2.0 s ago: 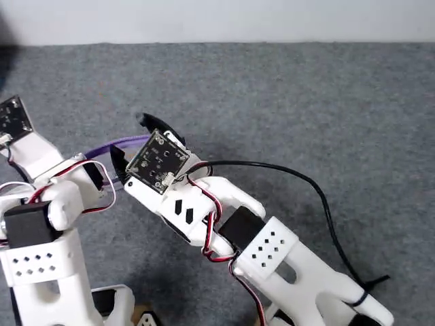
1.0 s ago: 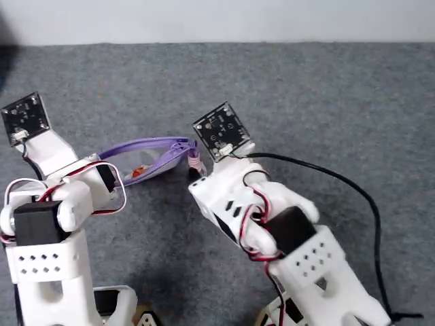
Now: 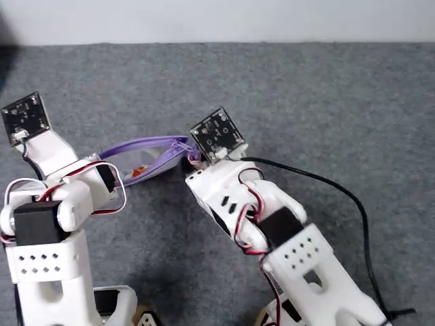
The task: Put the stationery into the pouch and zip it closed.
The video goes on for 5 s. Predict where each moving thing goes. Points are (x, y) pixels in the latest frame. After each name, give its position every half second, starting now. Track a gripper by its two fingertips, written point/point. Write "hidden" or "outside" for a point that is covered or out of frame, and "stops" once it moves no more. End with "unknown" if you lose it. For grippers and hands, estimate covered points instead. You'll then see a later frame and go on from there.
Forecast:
translucent purple zip pouch: (139, 161) (152, 164) (154, 170) (152, 168) (151, 166) (178, 180) (210, 169) (248, 167) (243, 168) (240, 162) (231, 164)
orange-capped marker: (139, 170) (145, 174) (145, 179) (161, 181) (178, 182) (187, 202) (202, 194) (231, 187) hidden hidden hidden
green and white glue stick: hidden hidden hidden hidden hidden hidden (196, 158) (229, 153) hidden hidden hidden
left gripper: (97, 168)/(103, 170) (90, 156)/(130, 148) (85, 153)/(150, 141) (94, 173)/(135, 166) (104, 192)/(120, 192) (119, 164)/(127, 164) (163, 150)/(169, 151) (198, 154)/(209, 158) (212, 170)/(242, 183) (214, 169)/(242, 186) (202, 160)/(230, 176)
right gripper: (186, 156)/(198, 149) (189, 154)/(201, 147) (186, 149)/(203, 141) (184, 138)/(203, 128) (182, 126)/(203, 115) (215, 172)/(229, 162) (259, 191)/(271, 185) (287, 204)/(298, 199) (277, 204)/(291, 196) (269, 177)/(283, 164) (253, 167)/(264, 146)

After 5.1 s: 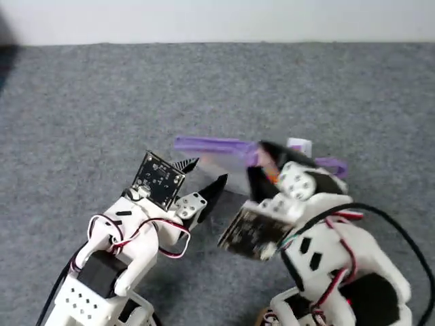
translucent purple zip pouch: (230, 164) (232, 167) (235, 170) (256, 160) (258, 147) (236, 160) (216, 175) (217, 186) (220, 187) stops
orange-capped marker: hidden hidden hidden hidden (248, 168) hidden hidden hidden (221, 176) stops
pastel cream and blue pen: hidden hidden hidden (239, 173) (243, 166) hidden hidden hidden (212, 186) stops
left gripper: (199, 158)/(228, 174) (199, 152)/(228, 170) (199, 146)/(228, 166) (173, 165)/(205, 179) (125, 163)/(160, 168) (103, 164)/(140, 165) (98, 170)/(134, 172) (140, 188)/(169, 204) (164, 198)/(187, 224) (176, 198)/(197, 227) (185, 200)/(205, 233)
right gripper: (249, 165)/(260, 142) (235, 179)/(245, 159) (221, 194)/(229, 175) (257, 153)/(274, 140) (263, 107)/(283, 101) (218, 151)/(235, 142) (186, 193)/(201, 180) (199, 212)/(210, 197) (203, 219)/(212, 204) (203, 222)/(210, 206) (207, 228)/(212, 210)

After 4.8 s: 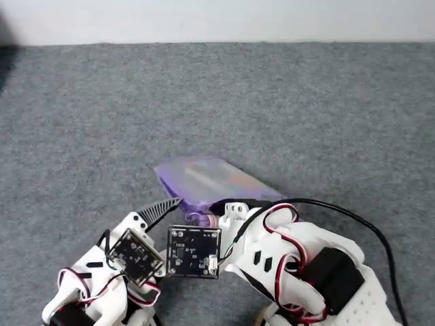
translucent purple zip pouch: (219, 187) (223, 190) (235, 189) (231, 181) (232, 183) (232, 182) (232, 182) (232, 182) (229, 176) (216, 173) (214, 171)
green and white glue stick: hidden hidden (241, 183) (242, 172) (246, 174) (246, 173) (246, 173) (246, 173) (239, 166) (228, 164) hidden
pastel cream and blue pen: (213, 185) (213, 185) (220, 187) (228, 182) hidden hidden hidden hidden hidden hidden hidden
left gripper: (183, 198)/(203, 230) (188, 202)/(209, 238) (206, 217)/(219, 234) (203, 214)/(207, 217) (187, 208)/(191, 213) (184, 203)/(207, 222) (197, 200)/(221, 221) (213, 197)/(232, 217) (207, 195)/(217, 205) (192, 194)/(200, 202) (189, 194)/(198, 202)
right gripper: (203, 224)/(209, 207) (213, 235)/(217, 215) (219, 239)/(222, 217) (224, 230)/(230, 207) (231, 202)/(241, 181) (231, 195)/(242, 175) (228, 197)/(239, 176) (226, 199)/(236, 178) (241, 182)/(253, 163) (264, 158)/(279, 134) (302, 131)/(317, 115)

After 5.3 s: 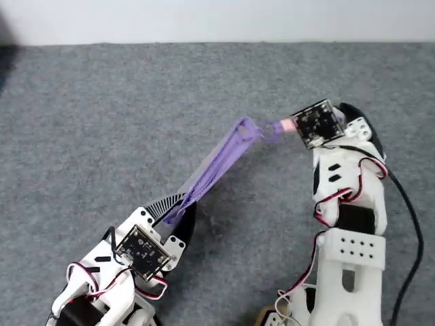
right gripper: (325, 115)/(339, 103) (328, 119)/(342, 107) (323, 128)/(341, 116) (281, 159)/(312, 137) (281, 162)/(296, 148) (264, 173)/(290, 151) (246, 174)/(271, 150) (229, 170)/(248, 149) (247, 158)/(264, 141) (275, 144)/(290, 132) (299, 133)/(312, 124)

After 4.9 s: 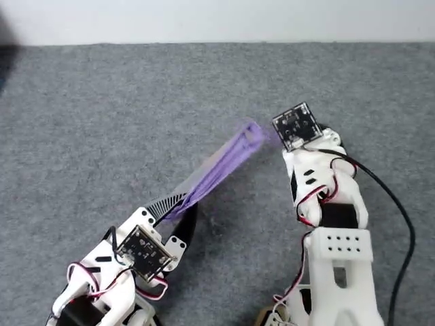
translucent purple zip pouch: (215, 171) (209, 171) (207, 179) (206, 186) (218, 216) (236, 251) stops
left gripper: (187, 194)/(197, 202) (184, 195)/(193, 202) (173, 183)/(207, 205) (156, 169)/(205, 200) (130, 166)/(184, 189) (105, 163)/(145, 174) (100, 170)/(111, 171) (110, 186)/(115, 185) (120, 200)/(124, 200) (124, 214)/(130, 215) (126, 220)/(132, 221)
right gripper: (298, 133)/(311, 124) (302, 132)/(314, 125) (302, 158)/(326, 149) (323, 175)/(356, 170) (349, 185)/(382, 188) (347, 195)/(380, 199) (336, 205)/(359, 209) (311, 215)/(324, 218) (292, 218)/(301, 220) (284, 228)/(291, 229) (281, 232)/(287, 232)

